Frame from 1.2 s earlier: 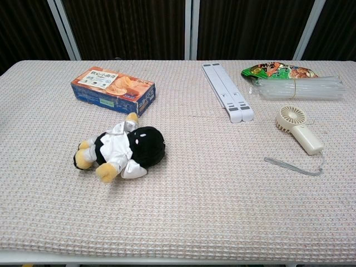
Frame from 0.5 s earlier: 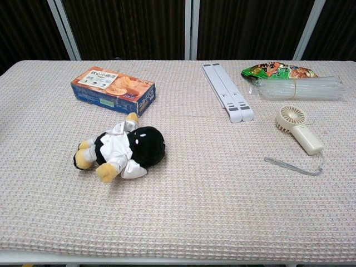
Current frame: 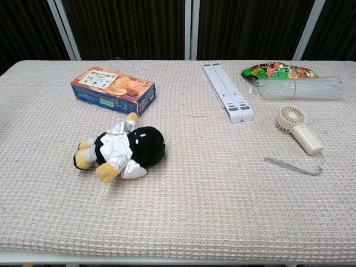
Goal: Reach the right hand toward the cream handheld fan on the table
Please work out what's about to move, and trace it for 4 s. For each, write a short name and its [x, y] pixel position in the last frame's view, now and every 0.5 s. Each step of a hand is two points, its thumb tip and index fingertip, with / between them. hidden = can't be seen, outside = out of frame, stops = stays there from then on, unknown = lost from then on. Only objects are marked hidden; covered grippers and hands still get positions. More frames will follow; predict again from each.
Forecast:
right robot hand: outside outside [353, 132]/[334, 108] [343, 145]/[313, 123] [332, 144]/[304, 123] [329, 148]/[300, 124] [328, 145]/[301, 121] [338, 123]/[310, 100] outside

